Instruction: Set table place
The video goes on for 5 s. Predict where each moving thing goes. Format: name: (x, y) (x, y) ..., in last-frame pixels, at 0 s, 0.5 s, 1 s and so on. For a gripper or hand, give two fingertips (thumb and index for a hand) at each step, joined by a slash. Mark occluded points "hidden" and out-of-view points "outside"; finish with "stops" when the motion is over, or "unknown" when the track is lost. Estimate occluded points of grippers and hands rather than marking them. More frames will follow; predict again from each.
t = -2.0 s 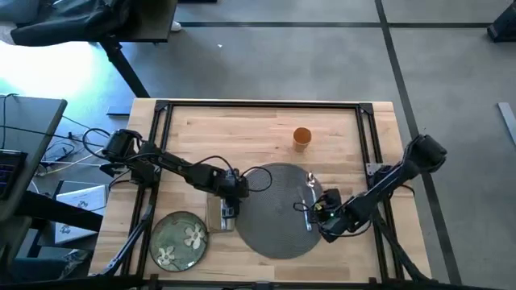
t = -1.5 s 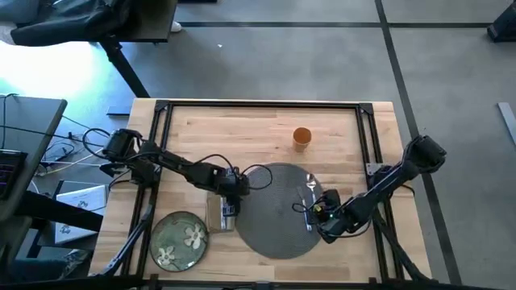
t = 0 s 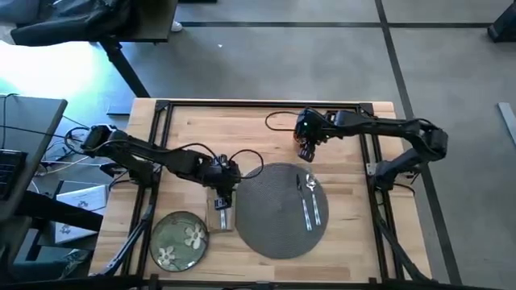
orange cup: (302, 139) hidden hidden hidden hidden hidden hidden (331, 151) stops
green floral plate: (179, 241) (179, 241) (179, 241) (179, 241) (179, 241) (179, 241) (179, 241) (179, 241) (179, 241) (180, 233) (180, 218)
left gripper: (227, 197)/(218, 197) (227, 197)/(218, 197) (223, 201)/(215, 200) (217, 208)/(210, 205) (217, 208)/(210, 205) (214, 215)/(205, 213) (204, 225)/(195, 225) (193, 234)/(184, 236) (179, 241)/(175, 248) (173, 237)/(171, 245) (173, 224)/(172, 231)
right gripper: (296, 138)/(311, 143) (295, 137)/(310, 141) (314, 139)/(328, 143) (320, 147)/(335, 152) (323, 148)/(337, 153) (322, 148)/(340, 153) (322, 158)/(337, 164) (323, 175)/(331, 183) (323, 182)/(327, 190) stops

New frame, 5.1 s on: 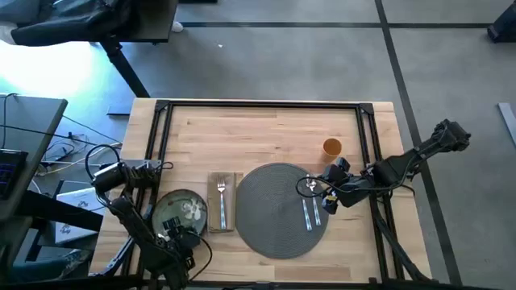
green floral plate: (180, 215) (181, 207) (181, 200) (187, 197) (208, 192) (235, 187) (267, 188) (274, 200) (275, 204) stops
left gripper: (173, 221)/(172, 228) (172, 213)/(171, 221) (172, 208)/(171, 215) (176, 204)/(175, 212) (194, 197)/(194, 205) (219, 190)/(219, 197) (252, 187)/(250, 194) (262, 195)/(260, 202) (264, 197)/(261, 204) (263, 199)/(260, 206) (252, 201)/(248, 206)

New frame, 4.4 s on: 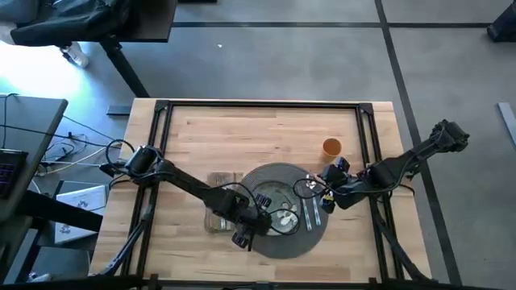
left gripper: (265, 199)/(262, 206) (255, 201)/(250, 206) (244, 203)/(238, 205) (235, 204)/(228, 204) (235, 203)/(228, 203) (235, 201)/(228, 201) (231, 202)/(225, 202) (226, 205)/(220, 205) (223, 210)/(217, 210) (222, 209)/(216, 210) (223, 181)/(217, 187)
right gripper: (320, 181)/(324, 189) (318, 189)/(323, 195) (316, 196)/(322, 201) (314, 203)/(321, 206) (311, 206)/(318, 208) (310, 210)/(317, 212) (313, 208)/(320, 211) (318, 202)/(324, 206) (320, 200)/(326, 204) (318, 196)/(323, 201) (308, 179)/(312, 185)

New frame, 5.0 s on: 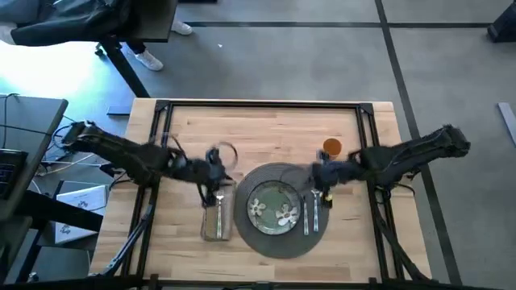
left gripper: (223, 181)/(217, 187) (210, 165)/(207, 168) (198, 148)/(198, 150) (197, 153)/(197, 155) (198, 157)/(198, 159) (203, 162)/(203, 163) stops
right gripper: (308, 179)/(312, 185) (319, 168)/(321, 172) (331, 156)/(331, 158) (328, 161)/(328, 163) stops

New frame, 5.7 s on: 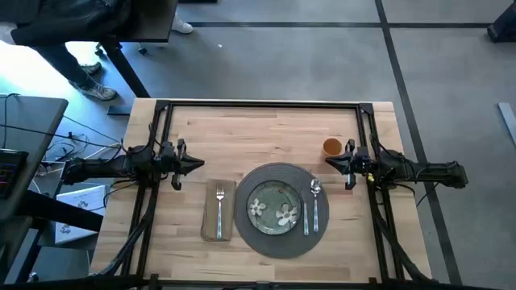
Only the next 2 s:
human hand: outside (10, 268)/(7, 259) (8, 259)/(6, 250) stops

